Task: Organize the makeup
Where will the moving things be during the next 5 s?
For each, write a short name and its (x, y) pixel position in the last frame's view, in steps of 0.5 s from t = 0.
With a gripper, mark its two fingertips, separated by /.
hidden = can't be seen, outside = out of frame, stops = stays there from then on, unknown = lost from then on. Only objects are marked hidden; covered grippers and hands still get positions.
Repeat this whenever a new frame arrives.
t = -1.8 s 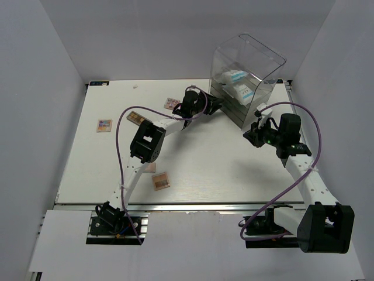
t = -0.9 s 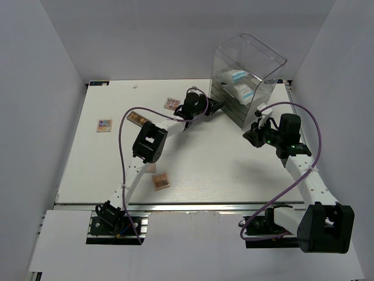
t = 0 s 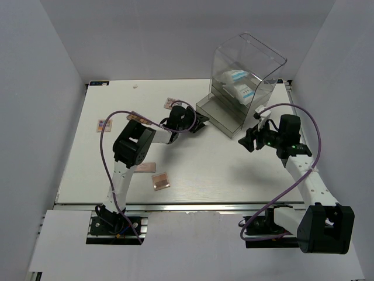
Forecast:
square peach-brown eyeshadow palette: (161, 181) (161, 181) (161, 181) (161, 181) (162, 181) (167, 179) (183, 156) hidden hidden (214, 113) (213, 112)
robot's left gripper: (204, 124)/(208, 118) (187, 120)/(199, 112) (133, 122)/(151, 113) (114, 147)/(132, 136) (115, 150)/(133, 140) (124, 159)/(140, 148) (136, 164)/(147, 149) (140, 168)/(149, 152) (140, 172)/(148, 155) (142, 176)/(151, 159) (141, 175)/(148, 159)
robot's right gripper: (238, 140)/(247, 133) (219, 173)/(218, 156) (178, 190)/(176, 172) (163, 187)/(161, 170) (159, 189)/(157, 173) (169, 187)/(166, 174) (188, 144)/(193, 131) (210, 110)/(221, 100) (207, 107)/(219, 96) (203, 113)/(210, 104) (207, 130)/(214, 117)

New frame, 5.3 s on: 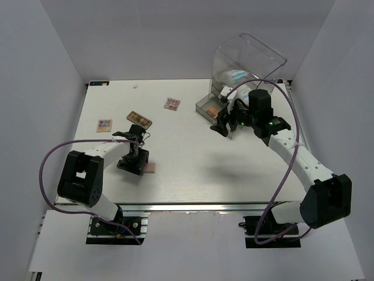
rectangular pink makeup case: (144, 167) (158, 147) (208, 122) (221, 115) (228, 122) stops
robot's left gripper: (141, 174)/(146, 163) (152, 156)/(158, 147) (202, 123)/(210, 117) (217, 116)/(224, 109) (222, 117)/(233, 106) (202, 107)/(202, 107) (165, 102)/(177, 92) (159, 103)/(174, 104) (168, 99)/(182, 105) (164, 101)/(178, 106) (165, 103)/(177, 106)
robot's right gripper: (210, 127)/(218, 114) (227, 120)/(237, 107) (241, 113)/(254, 102) (243, 117)/(256, 106) (243, 119)/(257, 108) (241, 126)/(253, 115) (239, 132)/(249, 122) (238, 135)/(248, 125) stops

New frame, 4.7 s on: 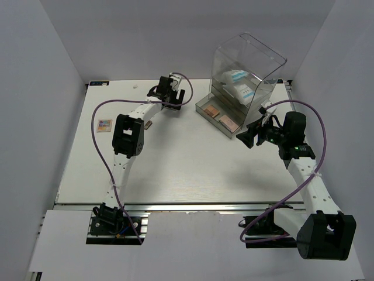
small red-pink eyeshadow palette: (172, 105) (170, 111) (168, 116) hidden (210, 107) stops
robot's left gripper: (164, 101)/(178, 106) (165, 103)/(177, 106) (166, 114)/(179, 115) (204, 97)/(216, 101) (204, 98)/(217, 102) (202, 99)/(209, 101) (128, 112)/(140, 101) (129, 126)/(141, 115) stops

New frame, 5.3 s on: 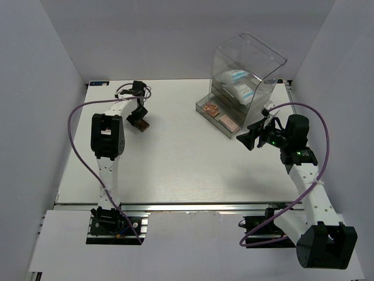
long brown eyeshadow palette: (138, 122) (168, 115) (212, 105) (221, 110) (223, 116) stops
robot's left gripper: (133, 125)/(140, 119) (165, 117)/(173, 112) (211, 108)/(219, 101) (216, 115)/(226, 104) (212, 110)/(224, 99) (121, 116)/(132, 102) (102, 137)/(111, 123) (105, 132)/(110, 117) (102, 135)/(105, 121) (98, 135)/(105, 121) (94, 129)/(109, 123)
robot's right gripper: (237, 136)/(247, 127) (238, 135)/(248, 126) (242, 131)/(254, 122) (242, 131)/(255, 122) (241, 132)/(255, 122) (237, 137)/(250, 125) stops

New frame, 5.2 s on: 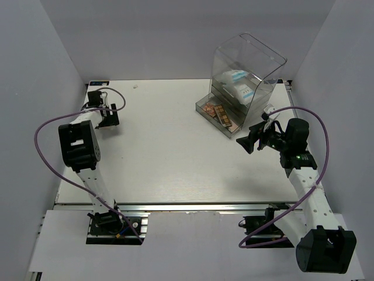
square multicolor eyeshadow palette: (105, 124) (104, 122) (104, 122) (104, 122) (104, 123) (132, 112) (176, 102) (212, 101) (219, 110) stops
robot's left gripper: (98, 127)/(114, 124) (89, 122)/(106, 122) (92, 119)/(109, 120) (98, 122)/(113, 122) (97, 124)/(110, 123) (115, 117)/(128, 115) (182, 102)/(193, 103) (208, 99)/(219, 99) (208, 102)/(222, 103) (194, 100)/(209, 100) (147, 106)/(163, 101)
robot's right gripper: (237, 139)/(249, 128) (236, 138)/(248, 127) (236, 138)/(247, 128) (235, 138)/(247, 128) (235, 138)/(247, 129) (236, 138)/(247, 128) (237, 136)/(250, 126) (241, 135)/(256, 124) (242, 135)/(256, 125) (243, 130)/(243, 130) (212, 131)/(212, 131)

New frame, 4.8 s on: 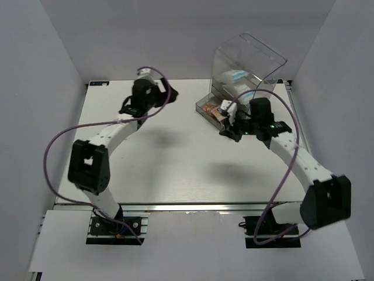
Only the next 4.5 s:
clear organizer drawer: (220, 115) (220, 115) (221, 114) (226, 110) (229, 107) (233, 104) stops
square multicolor eyeshadow palette: (220, 112) hidden hidden (227, 108) hidden hidden hidden hidden hidden hidden
robot's left gripper: (162, 97)/(178, 93) (142, 119)/(159, 114) (132, 129)/(149, 124) (131, 132)/(148, 126) (130, 132)/(148, 126) (131, 133)/(148, 127) (132, 132)/(149, 126) (132, 129)/(149, 124) stops
robot's right gripper: (219, 133)/(219, 133) (209, 131)/(209, 131) (215, 129)/(219, 125) (220, 123)/(220, 123) (216, 123)/(228, 112) (220, 121)/(232, 110) (212, 126)/(223, 112) (229, 119)/(246, 110) (240, 133)/(258, 127) (242, 133)/(261, 127)

